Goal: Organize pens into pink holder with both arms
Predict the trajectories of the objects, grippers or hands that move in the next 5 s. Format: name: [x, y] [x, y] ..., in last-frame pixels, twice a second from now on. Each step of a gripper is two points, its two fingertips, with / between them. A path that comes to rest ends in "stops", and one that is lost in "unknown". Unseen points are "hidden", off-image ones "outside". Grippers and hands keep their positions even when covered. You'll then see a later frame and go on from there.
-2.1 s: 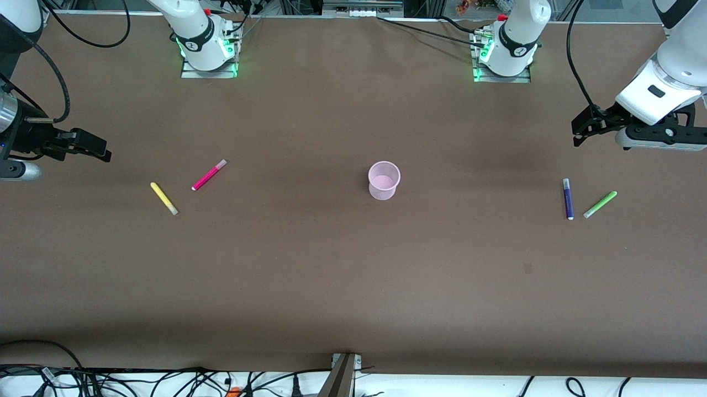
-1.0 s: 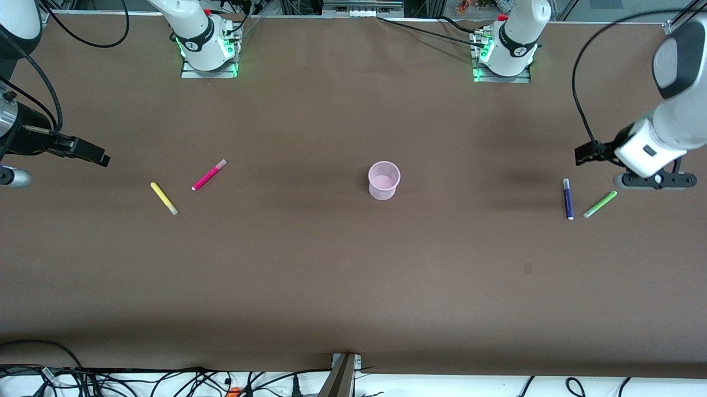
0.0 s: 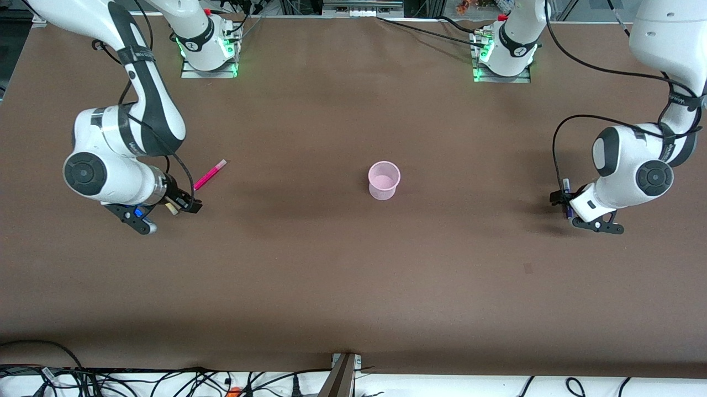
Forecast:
pink pen: [209, 175] [209, 175] [209, 175] [209, 175] [209, 175] [209, 175] [202, 168] [196, 160] [189, 152] [197, 160] [209, 162]
blue-purple pen: [568, 198] [568, 198] [568, 198] [568, 198] [570, 198] [570, 198] [532, 186] [494, 172] [455, 159] [392, 159] [383, 171]
robot's left gripper: [553, 202]/[583, 208] [556, 208]/[574, 212] [557, 211]/[573, 215] [561, 211]/[576, 214] [565, 212]/[571, 213] [565, 212]/[570, 213] [566, 215]/[572, 217] [534, 193]/[539, 196] [447, 166]/[449, 171] [380, 153]/[379, 160] [368, 170]/[367, 176]
robot's right gripper: [173, 185]/[196, 203] [181, 182]/[201, 201] [191, 178]/[209, 196] [195, 175]/[210, 191] [197, 177]/[207, 189] [197, 178]/[207, 190] [200, 183]/[203, 186] [191, 179]/[194, 182] [175, 161]/[179, 165] [181, 168]/[185, 174] [191, 170]/[195, 176]

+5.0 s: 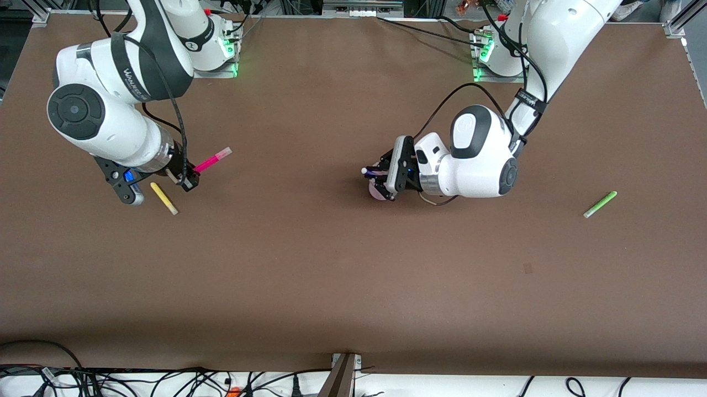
pink pen: [210, 162] [213, 164] [225, 164] [252, 164] [279, 164] [311, 172] [351, 175] [366, 176] [372, 177] stops
robot's left gripper: [368, 169]/[367, 176] [365, 163]/[364, 168] [368, 144]/[361, 167] [401, 115]/[396, 150] [464, 141]/[474, 175] [508, 164]/[538, 188] [550, 138]/[591, 159] [599, 153]/[647, 163] [595, 147]/[641, 151] stops
robot's right gripper: [192, 171]/[195, 176] [194, 173]/[197, 178] [193, 173]/[196, 179] [207, 171]/[210, 177] [260, 166]/[263, 172] [297, 174]/[299, 180] [338, 178]/[341, 183] [354, 178]/[357, 183] [361, 176]/[364, 180] [360, 178]/[363, 182] [364, 174]/[368, 178]

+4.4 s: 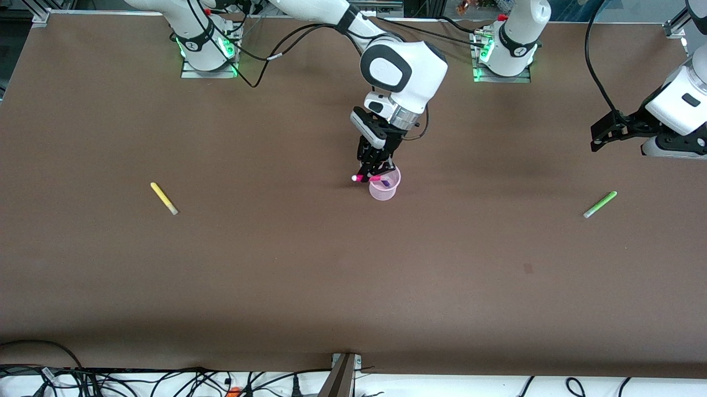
robot's right gripper: [360, 178]/[363, 182] [364, 175]/[367, 178] [364, 174]/[368, 178] [365, 173]/[369, 177] [366, 173]/[370, 177] [364, 171]/[373, 180] [360, 164]/[382, 183] [300, 162]/[329, 187] [170, 165]/[212, 178] [107, 176]/[149, 178] [114, 186]/[154, 188]

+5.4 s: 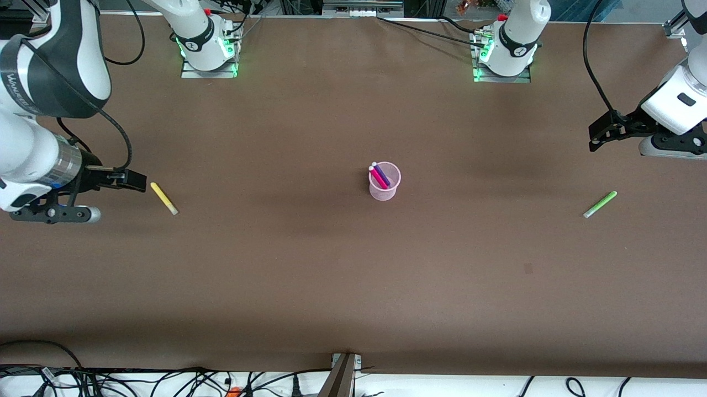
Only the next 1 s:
robot's right gripper: [100, 186]/[142, 188] [76, 182]/[118, 185] [65, 160]/[106, 165]

